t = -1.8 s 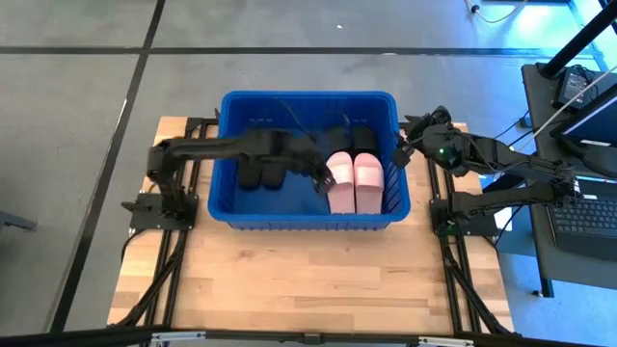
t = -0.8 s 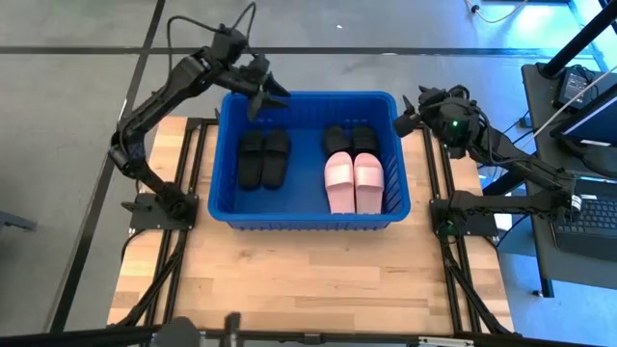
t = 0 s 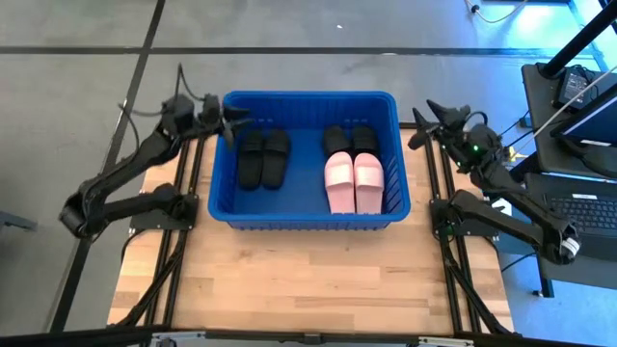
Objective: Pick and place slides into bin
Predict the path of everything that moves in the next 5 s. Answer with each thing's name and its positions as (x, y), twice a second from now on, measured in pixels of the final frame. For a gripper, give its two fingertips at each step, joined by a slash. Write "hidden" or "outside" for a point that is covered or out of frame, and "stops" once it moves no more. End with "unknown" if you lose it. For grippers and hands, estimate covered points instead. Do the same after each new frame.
robot's left gripper: (251, 108)/(255, 115) (236, 129)/(240, 136) (214, 129)/(221, 134) (197, 128)/(207, 130) (190, 131)/(201, 132) (194, 128)/(204, 130) (189, 131)/(199, 132) (197, 125)/(207, 128) (180, 125)/(191, 126) stops
robot's right gripper: (413, 107)/(426, 100) (424, 117)/(435, 111) (424, 127)/(435, 121) (430, 134)/(441, 128) (428, 137)/(439, 132) (420, 135)/(431, 130) (412, 139)/(422, 135) stops

